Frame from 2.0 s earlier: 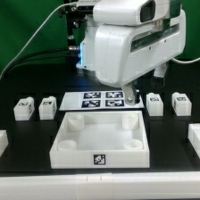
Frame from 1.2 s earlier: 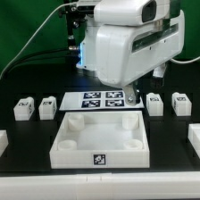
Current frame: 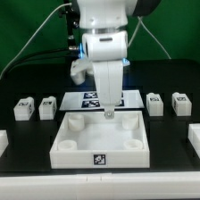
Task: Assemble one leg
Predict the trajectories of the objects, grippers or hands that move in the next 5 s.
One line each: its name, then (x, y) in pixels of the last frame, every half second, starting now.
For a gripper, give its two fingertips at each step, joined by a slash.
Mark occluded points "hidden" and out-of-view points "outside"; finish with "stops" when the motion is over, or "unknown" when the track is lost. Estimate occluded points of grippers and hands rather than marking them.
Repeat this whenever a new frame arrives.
white square tabletop: (100, 139) (100, 139) (100, 141) (100, 143) (106, 144) (133, 149) (150, 152) (153, 153) stops
gripper: (110, 113)/(109, 101) (105, 126)/(106, 112) (105, 123)/(105, 117) (105, 121)/(105, 119) (105, 121)/(105, 119) (132, 125)/(131, 124) (146, 129)/(145, 128) (147, 129)/(147, 128) (148, 136)/(144, 122) (148, 137)/(143, 122) (143, 128)/(143, 114)

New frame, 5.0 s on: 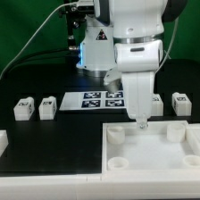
white table leg with markers: (182, 104) (182, 104) (182, 104) (182, 104) (182, 104) (182, 104) (182, 104) (182, 104) (182, 104) (182, 98) (180, 86)
gripper: (143, 128)/(143, 114) (160, 111)/(177, 100) (164, 107)/(192, 99) (172, 103)/outside (170, 93)/outside (170, 97)/outside (172, 101)/outside (171, 104)/(198, 102) (179, 103)/(192, 102) (179, 103)/(192, 102) (176, 94)/(190, 92)

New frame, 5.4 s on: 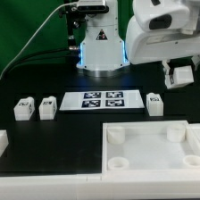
white table leg with markers: (179, 77) (181, 78) (182, 82) (183, 93) (188, 112) (193, 131) (194, 140) stops
gripper: (172, 73)/(187, 71) (169, 74)/(186, 71) (167, 68)/(185, 65) (173, 80)/(192, 77) (180, 106)/(198, 103) (182, 119)/outside (183, 127)/outside (181, 129)/outside (171, 131)/outside stops

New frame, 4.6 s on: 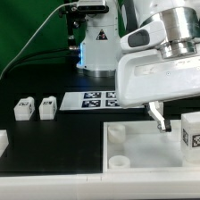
gripper: (171, 131)/outside (174, 129)/outside (176, 129)/outside (179, 133)/outside (189, 131)/outside (185, 131)/outside (185, 129)/outside (192, 127)/outside (194, 124)/outside (190, 124)/outside (178, 131)/outside

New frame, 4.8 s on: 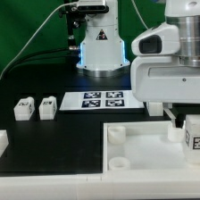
gripper: (183, 127)/outside (173, 135)/outside (184, 132)/outside (186, 130)/(198, 137) (192, 129)/(198, 139) (186, 127)/outside (176, 132)/outside (181, 134)/outside (188, 132)/outside (194, 131)/outside (197, 130)/outside

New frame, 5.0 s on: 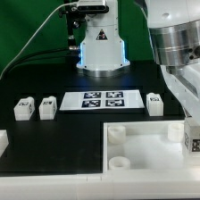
gripper: (197, 130)/outside (183, 127)/outside (175, 131)/outside (180, 136)/outside (187, 133)/outside (193, 132)/outside (196, 131)/outside (186, 129)/outside (173, 136)/outside (172, 139)/outside (184, 136)/outside

